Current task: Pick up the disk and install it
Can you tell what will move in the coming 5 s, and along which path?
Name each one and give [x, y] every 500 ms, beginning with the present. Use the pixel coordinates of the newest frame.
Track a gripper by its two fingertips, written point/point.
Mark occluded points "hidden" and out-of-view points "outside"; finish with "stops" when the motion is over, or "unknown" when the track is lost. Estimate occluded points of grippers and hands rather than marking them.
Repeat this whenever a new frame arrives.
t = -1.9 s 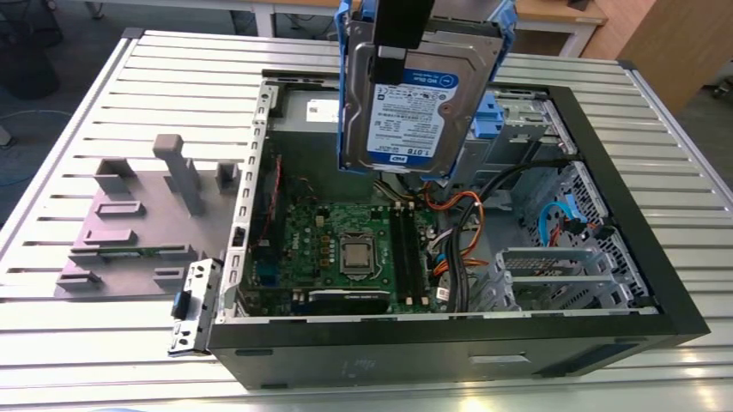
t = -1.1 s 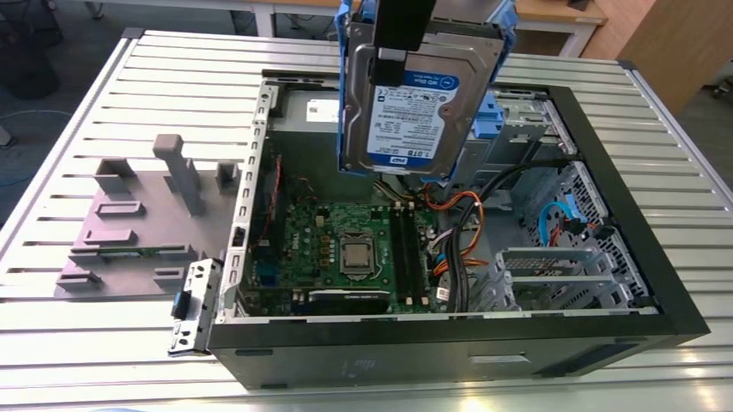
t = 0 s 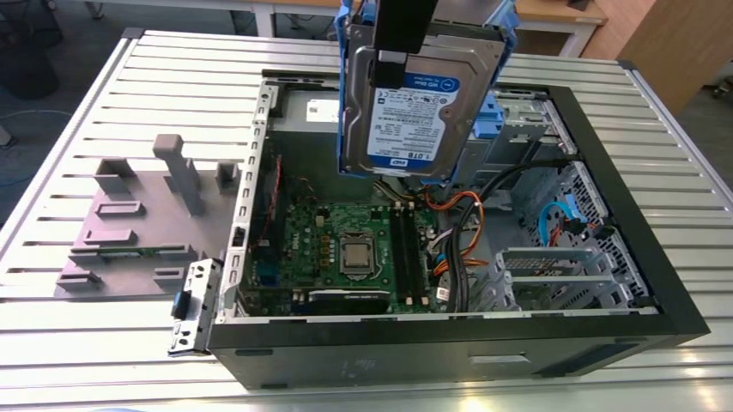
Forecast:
hard drive in blue caddy: [417, 105] [417, 106] [417, 107] [418, 108] [418, 109] [418, 109] [418, 110] [418, 113] [419, 118] stops
gripper: [387, 61]/[386, 84] [387, 62]/[386, 85] [387, 63]/[386, 86] [387, 64]/[386, 87] [387, 65]/[386, 88] [387, 66]/[387, 89] [388, 67]/[387, 89] [388, 68]/[387, 91] [388, 74]/[388, 97] stops

